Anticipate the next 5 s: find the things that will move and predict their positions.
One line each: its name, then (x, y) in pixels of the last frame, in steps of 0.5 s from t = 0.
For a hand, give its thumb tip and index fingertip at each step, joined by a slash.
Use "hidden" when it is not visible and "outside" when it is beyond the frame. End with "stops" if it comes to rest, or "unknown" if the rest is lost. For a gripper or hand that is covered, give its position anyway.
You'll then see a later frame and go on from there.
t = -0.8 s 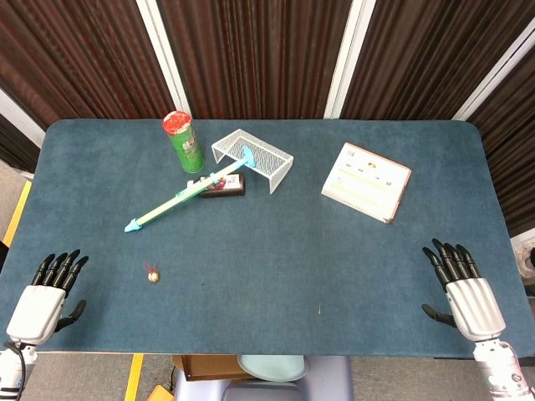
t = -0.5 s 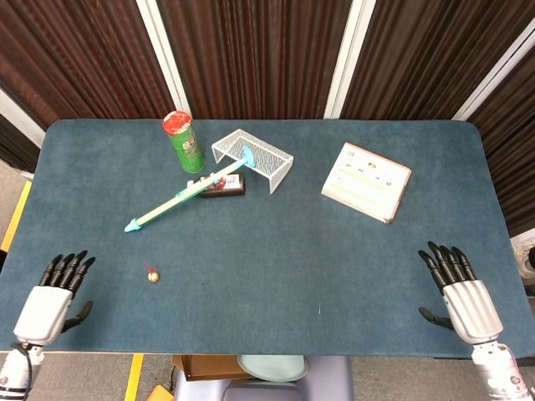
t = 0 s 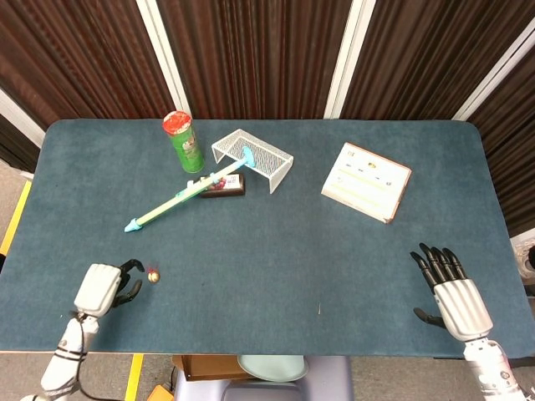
left robot hand: (140, 282)/(143, 270) (146, 270)/(149, 259) (149, 274)/(152, 264) (151, 278)/(154, 268) (152, 278)/(154, 270) (152, 278)/(154, 271) (151, 278)/(153, 272) (150, 277)/(152, 272) (150, 277)/(152, 272) (149, 276)/(150, 271) (149, 272)/(150, 268)

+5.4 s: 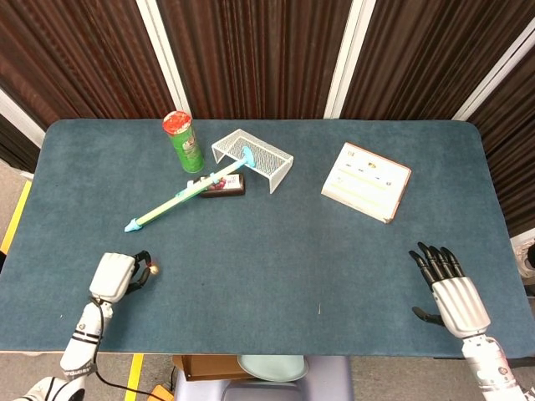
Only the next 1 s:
left robot hand: (149, 268)/(150, 264) (148, 270)/(149, 265) (148, 273)/(155, 251)

